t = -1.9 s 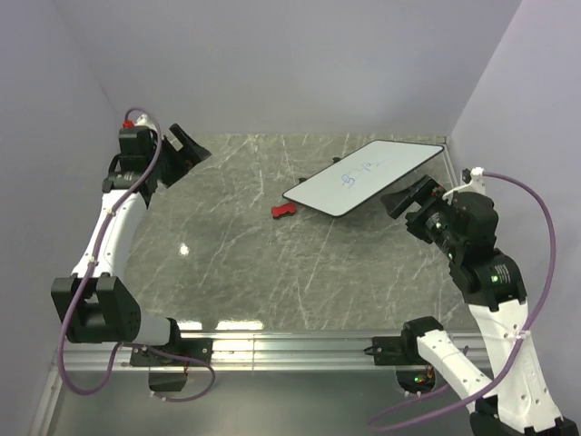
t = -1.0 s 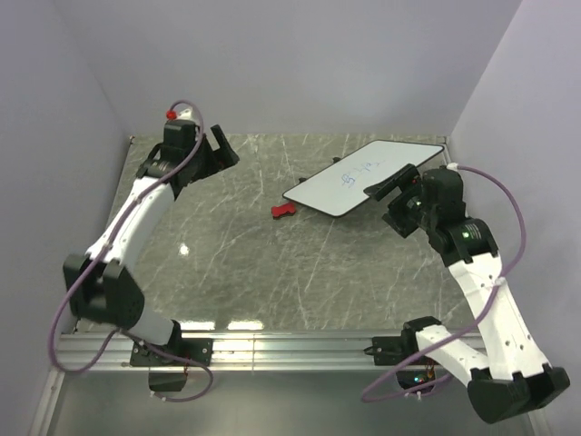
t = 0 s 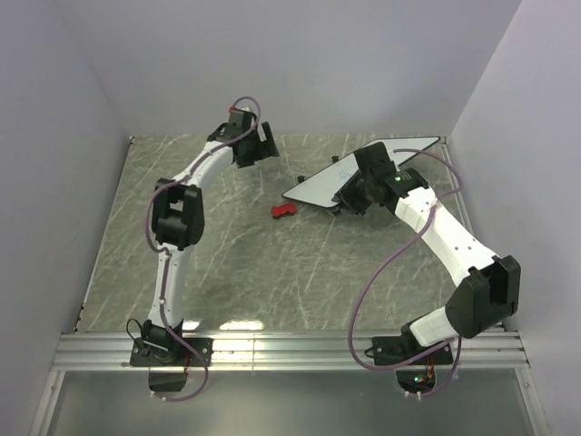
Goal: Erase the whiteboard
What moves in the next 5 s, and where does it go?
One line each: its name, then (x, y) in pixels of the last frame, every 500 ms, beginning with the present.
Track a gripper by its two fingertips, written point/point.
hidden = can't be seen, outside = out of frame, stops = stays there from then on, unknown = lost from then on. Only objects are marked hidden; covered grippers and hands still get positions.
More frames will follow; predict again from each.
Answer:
black-framed whiteboard: (358, 170) (361, 165) (407, 177) (400, 182) (392, 192) (395, 180) (389, 180) (369, 194) (362, 199) stops
red bone-shaped eraser: (283, 211) (288, 217) (288, 217) (288, 217) (288, 217) (288, 217) (288, 216) (313, 184) (368, 187) (363, 214) (340, 189)
wire easel stand with black feet: (335, 183) (346, 186) (393, 203) (400, 201) (395, 195) (394, 194) (384, 194) (362, 189) (356, 188) hidden hidden
robot's left gripper: (255, 164)/(279, 154) (278, 179)/(302, 173) (273, 203)/(300, 199) (271, 217)/(300, 210) (274, 220)/(303, 212) (273, 226)/(299, 220) (283, 220)/(294, 218) (307, 199)/(317, 198) (363, 196)/(371, 198) (359, 221)/(366, 224) (339, 196)/(347, 196)
robot's right gripper: (336, 200)/(342, 206) (369, 191)/(375, 194) (430, 204)/(436, 208) (408, 208)/(412, 209) (405, 228)/(407, 229) (408, 209)/(410, 209) (406, 215)/(407, 215) (386, 237)/(387, 238) (385, 239)/(386, 239) (384, 242)/(385, 242) (381, 248)/(382, 248)

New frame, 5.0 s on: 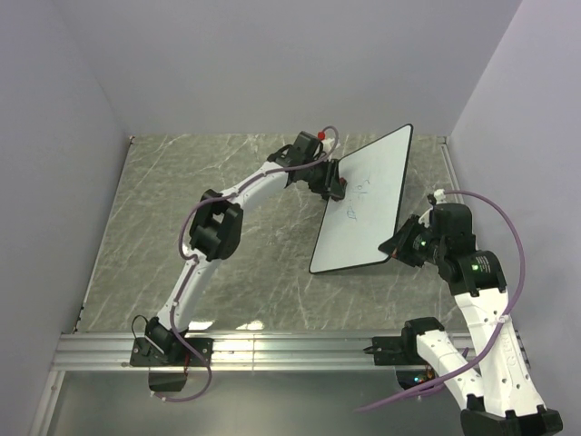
black-framed whiteboard: (362, 203) (362, 203) (362, 203) (360, 203) (359, 208) (357, 213) (355, 223) stops
red bone-shaped eraser: (340, 189) (348, 213) (351, 220) (343, 196) (350, 195) (367, 195) (336, 188) (358, 205) (357, 206) (348, 185) (375, 194)
robot's left gripper: (337, 196)/(345, 197) (345, 230)/(352, 233) (351, 231)/(358, 233) (341, 203)/(348, 203) (346, 201)/(353, 202) (363, 199)/(370, 201) (332, 195)/(340, 196) (356, 216)/(363, 219) (352, 209)/(359, 211) (343, 192)/(351, 194) (372, 203)/(379, 207)
robot's right gripper: (381, 248)/(381, 248) (380, 247)/(380, 247) (380, 243)/(381, 243) (375, 247)/(376, 248) (373, 255)/(374, 255) (372, 263)/(373, 264) (373, 276)/(373, 276) (371, 276)/(372, 276) (370, 274)/(370, 274) (369, 280)/(370, 281) (367, 281)/(368, 281)

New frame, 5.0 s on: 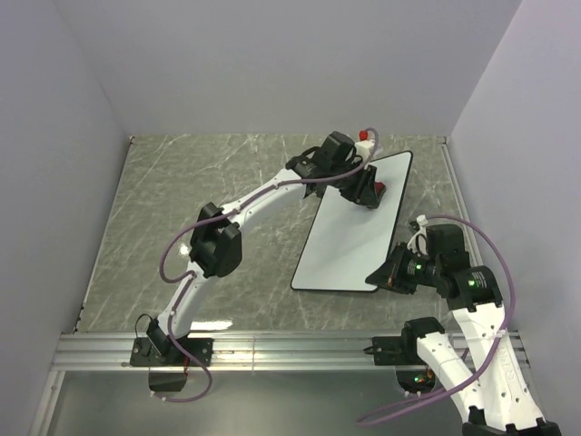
black-framed whiteboard: (351, 225) (351, 225) (351, 225) (351, 225) (350, 224) (350, 223) (350, 223) (350, 221) (341, 215) (342, 202) (348, 204)
red bone-shaped eraser: (376, 194) (356, 191) (336, 191) (349, 200) (351, 185) (358, 188) (343, 199) (344, 196) (355, 192) (306, 159) (275, 164)
wire easel stand with black feet: (352, 191) (352, 191) (352, 191) (352, 191) (351, 190) (350, 190) (350, 190) (350, 190) hidden (331, 185) (331, 185)
robot's left gripper: (371, 202)/(378, 206) (360, 209)/(368, 211) (326, 197)/(334, 198) (361, 207)/(369, 210) (364, 194)/(372, 195) (345, 194)/(354, 196) (345, 212)/(353, 214) (339, 199)/(348, 201) (361, 207)/(369, 210) (288, 144)/(297, 144) (272, 174)/(281, 174)
robot's right gripper: (367, 281)/(368, 281) (367, 281)/(368, 281) (367, 280)/(368, 281) (366, 279)/(367, 280) (365, 278)/(366, 278) (364, 278)/(366, 279) (364, 278)/(365, 278) (363, 275)/(365, 276) (362, 270)/(364, 271) (376, 224)/(378, 224) (399, 191)/(400, 191)

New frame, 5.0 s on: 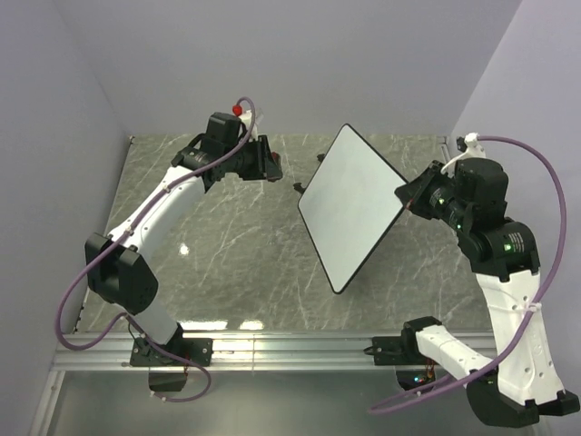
black-framed whiteboard: (349, 204) (317, 219) (299, 231) (320, 146) (375, 140) (375, 148) (358, 158) (349, 156) (344, 153) (337, 154) (343, 169)
red bone-shaped eraser: (274, 166) (270, 195) (266, 203) hidden (241, 270) stops
robot's left gripper: (272, 174)/(281, 173) (267, 202)/(276, 202) (264, 210)/(273, 209) (243, 201)/(253, 200) (212, 259)/(241, 253) (215, 249)/(246, 243) (215, 245)/(246, 239) (211, 239)/(241, 234) stops
robot's right gripper: (399, 189)/(400, 189) (371, 217)/(371, 217) (355, 213)/(356, 213) (366, 123)/(367, 124) (418, 122)/(419, 123) (414, 133)/(415, 134) (392, 150)/(393, 151) (377, 154)/(378, 155) (358, 163)/(358, 164) (335, 185)/(336, 185) (324, 204)/(348, 218)

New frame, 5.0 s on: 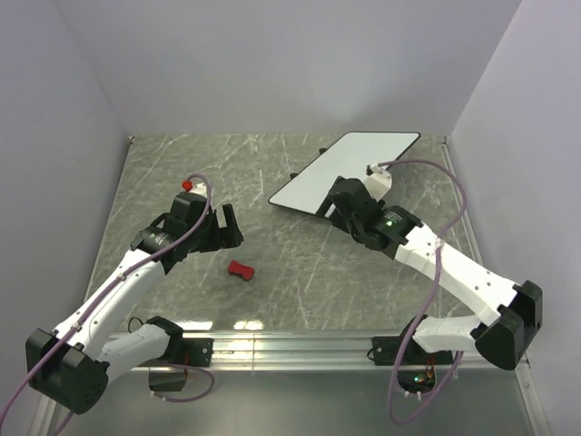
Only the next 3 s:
robot's left gripper: (211, 242)/(242, 237) (211, 242)/(241, 237) (212, 208)/(244, 202) (202, 175)/(236, 165) (186, 181)/(222, 169) (226, 121)/(260, 115) (266, 134)/(289, 128)
robot's right gripper: (325, 204)/(349, 218) (345, 206)/(372, 220) (384, 207)/(410, 222) (396, 225)/(422, 237) (403, 237)/(428, 243) (394, 242)/(420, 243) (424, 264)/(444, 265)

